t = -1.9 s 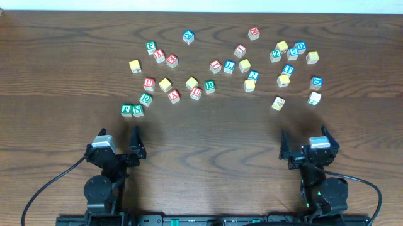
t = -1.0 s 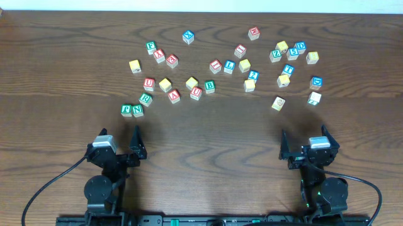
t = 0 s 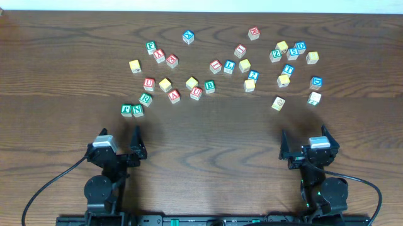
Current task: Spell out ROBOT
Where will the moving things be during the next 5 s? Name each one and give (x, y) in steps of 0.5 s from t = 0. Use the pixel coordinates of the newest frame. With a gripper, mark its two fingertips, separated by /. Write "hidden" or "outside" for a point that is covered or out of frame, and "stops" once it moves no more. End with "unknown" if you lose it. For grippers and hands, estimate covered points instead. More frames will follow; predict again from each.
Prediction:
robot's left gripper: (107, 129)/(137, 127) (100, 95)/(136, 98) (122, 84)/(150, 91) (122, 87)/(149, 94) (123, 71)/(150, 86) (131, 80)/(155, 92) (132, 80)/(155, 92) (134, 85)/(157, 96) (129, 86)/(152, 99) (131, 90)/(153, 102) (132, 89)/(154, 101)

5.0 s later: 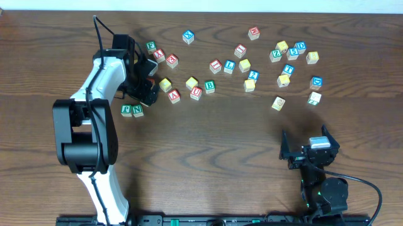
green R block: (145, 99) hidden hidden (142, 99) hidden hidden (142, 94) hidden hidden (176, 127) (177, 127)
robot's left gripper: (132, 89)/(154, 101) (133, 94)/(155, 105) (134, 92)/(153, 102) (136, 93)/(144, 98) (137, 94)/(142, 97) (137, 83)/(143, 86) (146, 94)/(154, 96) (176, 123)/(183, 124) (172, 119)/(179, 119) (170, 124)/(177, 125) (176, 122)/(182, 122)

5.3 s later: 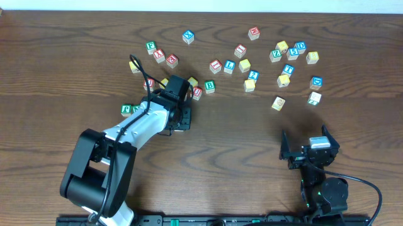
robot's left gripper: (177, 122)/(183, 123) (176, 122)/(183, 123) (174, 123)/(186, 124) (171, 103)/(193, 107) (153, 87)/(183, 99) (148, 71)/(172, 88) (151, 66)/(169, 86) (152, 64)/(167, 81) (154, 70)/(167, 84) (157, 73)/(168, 87) (161, 74)/(172, 88)

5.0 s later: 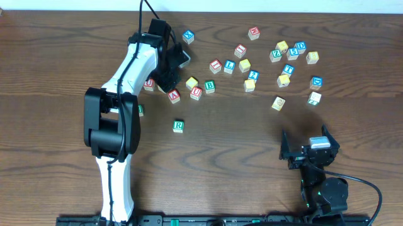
robot's left gripper: (161, 74)/(172, 88) (162, 76)/(171, 87) (162, 76)/(170, 85) (160, 81)/(169, 90) (163, 84)/(171, 92) (165, 84)/(169, 89) (164, 75)/(168, 80) (147, 57)/(155, 59) (177, 111)/(184, 112) (189, 125)/(196, 127) (188, 125)/(195, 127)

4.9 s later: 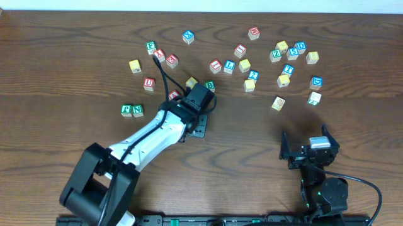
robot's left gripper: (188, 125)/(195, 126) (188, 126)/(194, 128) (190, 122)/(197, 123) (190, 125)/(197, 126) (188, 125)/(195, 126) (188, 125)/(195, 126) (185, 126)/(196, 127) (186, 117)/(198, 118) (187, 105)/(199, 108) (200, 79)/(212, 80) (205, 75)/(213, 76)

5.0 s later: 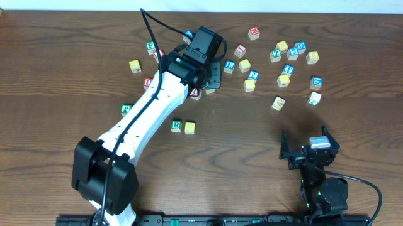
robot's left gripper: (205, 75)/(213, 76) (200, 75)/(212, 74) (201, 72)/(217, 71) (201, 80)/(216, 79) (202, 85)/(217, 84) (202, 86)/(217, 85) (205, 86)/(219, 85) (205, 91)/(218, 89) (205, 90)/(218, 89) (207, 90)/(214, 89) (207, 80)/(214, 80)

